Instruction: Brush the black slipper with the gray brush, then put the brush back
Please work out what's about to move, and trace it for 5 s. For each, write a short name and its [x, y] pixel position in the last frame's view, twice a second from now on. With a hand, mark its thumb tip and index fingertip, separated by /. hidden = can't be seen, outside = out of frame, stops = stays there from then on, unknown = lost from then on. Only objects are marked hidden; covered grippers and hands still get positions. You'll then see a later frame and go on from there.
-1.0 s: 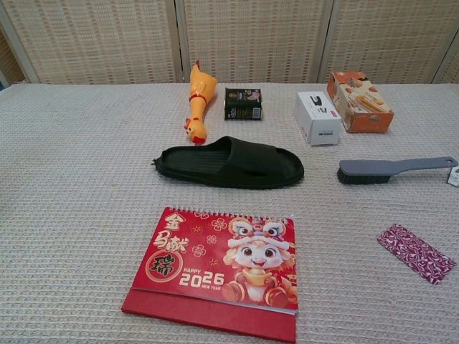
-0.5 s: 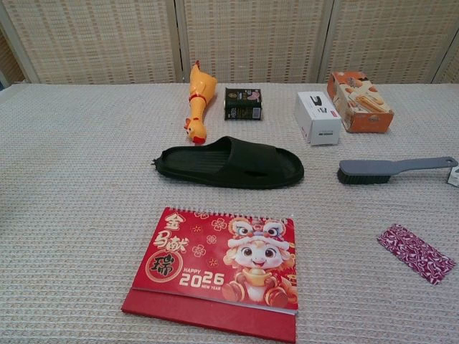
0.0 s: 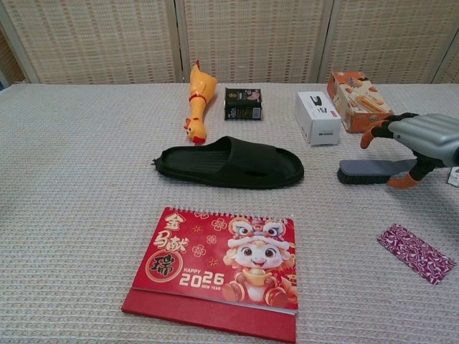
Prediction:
gray brush: [392, 169] [391, 168] [390, 160] [390, 138] [358, 132] [307, 139] [283, 143] [296, 144] [287, 144] [292, 147] [288, 145]
right robot hand: [389, 183]/[363, 146] [371, 179]/[360, 157] [367, 170]/[361, 149] [365, 147]/[360, 124] [336, 142]/[330, 118] [286, 150]/[279, 127] [260, 154]/[254, 131] [272, 154]/[267, 132] [264, 154]/[259, 131] [271, 156]/[267, 130] [267, 154]/[262, 128]

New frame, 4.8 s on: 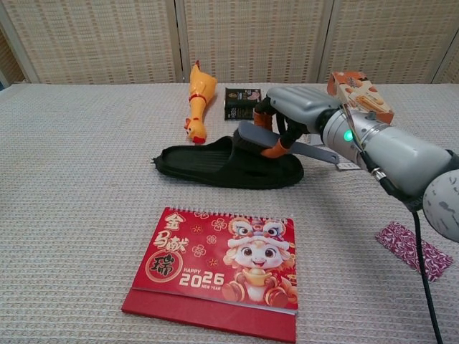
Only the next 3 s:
gray brush: [282, 143] [297, 146] [363, 145] [411, 176] [418, 183] stops
right robot hand: [263, 153]/[257, 126] [274, 156]/[268, 130] [340, 157]/[331, 132] [390, 188]/[377, 164] [407, 190]/[381, 154] [415, 183]/[377, 135] outside

